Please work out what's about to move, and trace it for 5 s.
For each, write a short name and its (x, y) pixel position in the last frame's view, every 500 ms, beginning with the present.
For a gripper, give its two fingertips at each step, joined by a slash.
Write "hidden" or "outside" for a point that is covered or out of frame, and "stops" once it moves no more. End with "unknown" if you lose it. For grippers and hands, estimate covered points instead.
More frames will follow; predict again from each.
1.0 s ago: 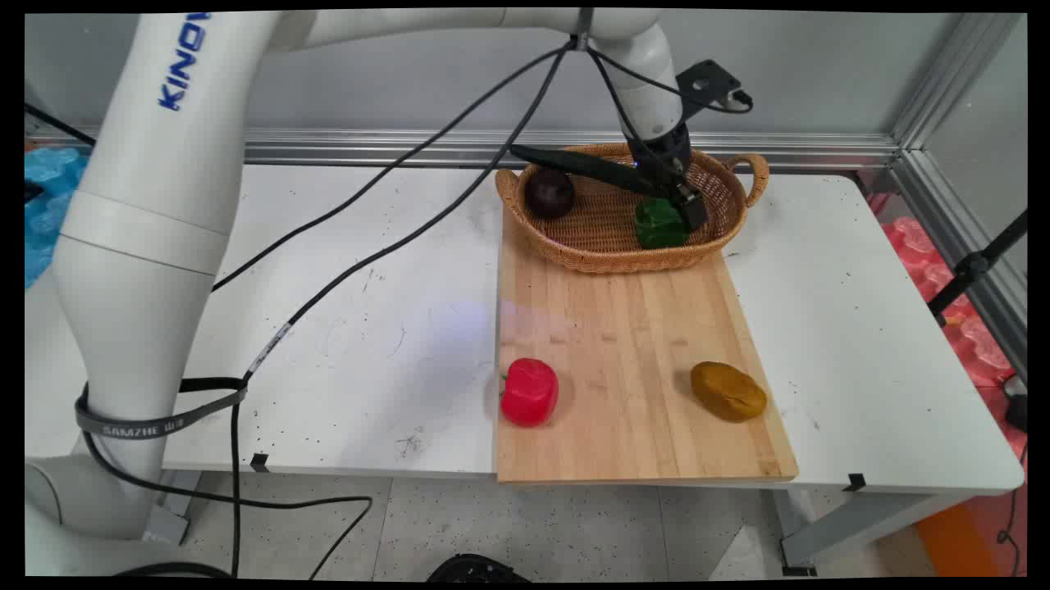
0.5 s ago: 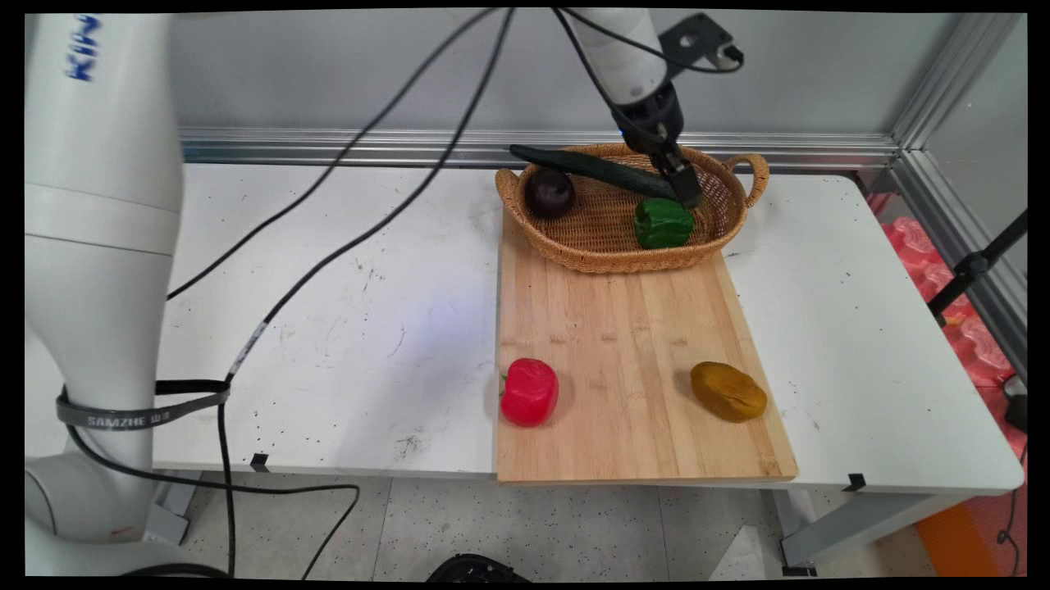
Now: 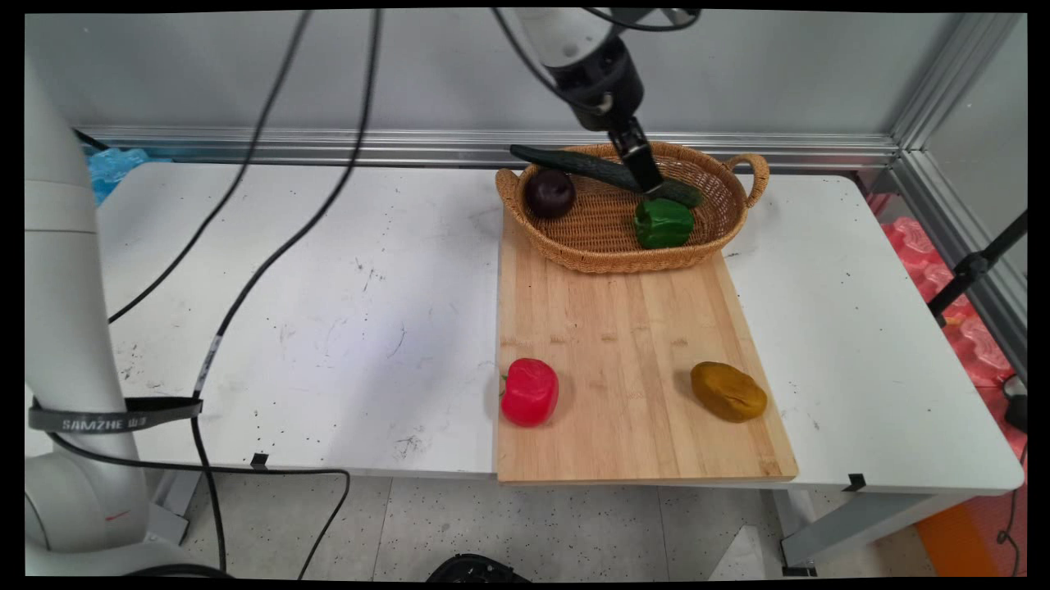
yellow-brown potato: (727, 390) (727, 390) (727, 390) (727, 390) (727, 390) (727, 390) (727, 389) (730, 379) (703, 308) (664, 246) (609, 194)
robot gripper: (655, 187)/(643, 167) (605, 228)/(602, 172) (630, 274)/(630, 212) (659, 320)/(664, 254) (678, 352)/(687, 291) (695, 384)/(710, 327) (711, 411)/(730, 359) (715, 400)/(728, 357) (692, 331)/(702, 286) (659, 268)/(662, 225) (615, 214)/(607, 178)

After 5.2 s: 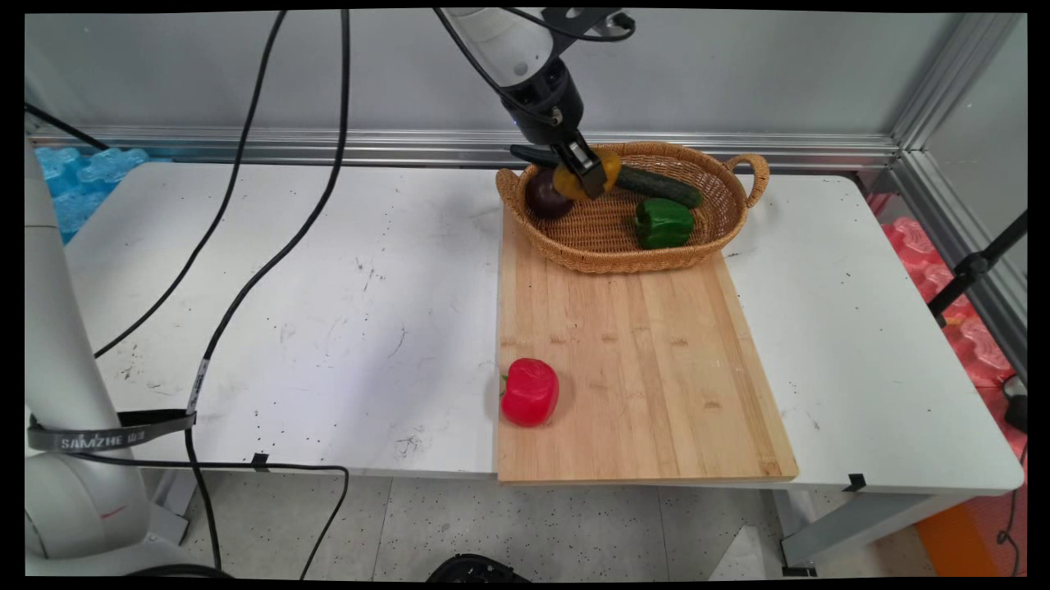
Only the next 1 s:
yellow-brown potato: (587, 174) (580, 192) (587, 220)
robot gripper: (597, 192)/(586, 159) (590, 208)/(576, 177) (596, 238)/(580, 205)

